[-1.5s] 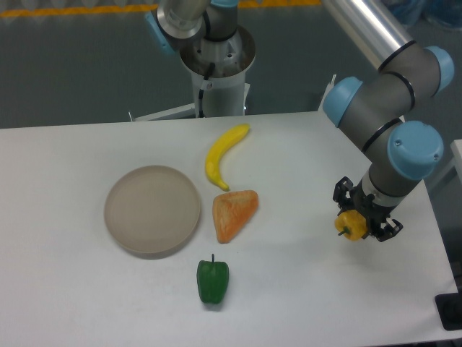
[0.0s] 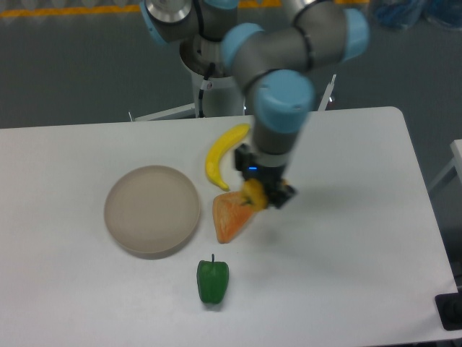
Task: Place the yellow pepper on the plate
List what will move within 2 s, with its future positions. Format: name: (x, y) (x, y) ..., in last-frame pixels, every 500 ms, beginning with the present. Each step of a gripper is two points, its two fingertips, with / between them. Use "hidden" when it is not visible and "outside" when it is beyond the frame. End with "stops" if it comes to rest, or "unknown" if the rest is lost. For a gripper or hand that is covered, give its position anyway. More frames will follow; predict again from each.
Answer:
yellow bell pepper: (256, 193) (173, 196) (162, 195) (151, 194) (145, 193)
black two-finger gripper: (247, 187)/(269, 203) (165, 189)/(183, 207) (184, 191)/(202, 208) (203, 192)/(220, 210) (214, 192)/(231, 211)

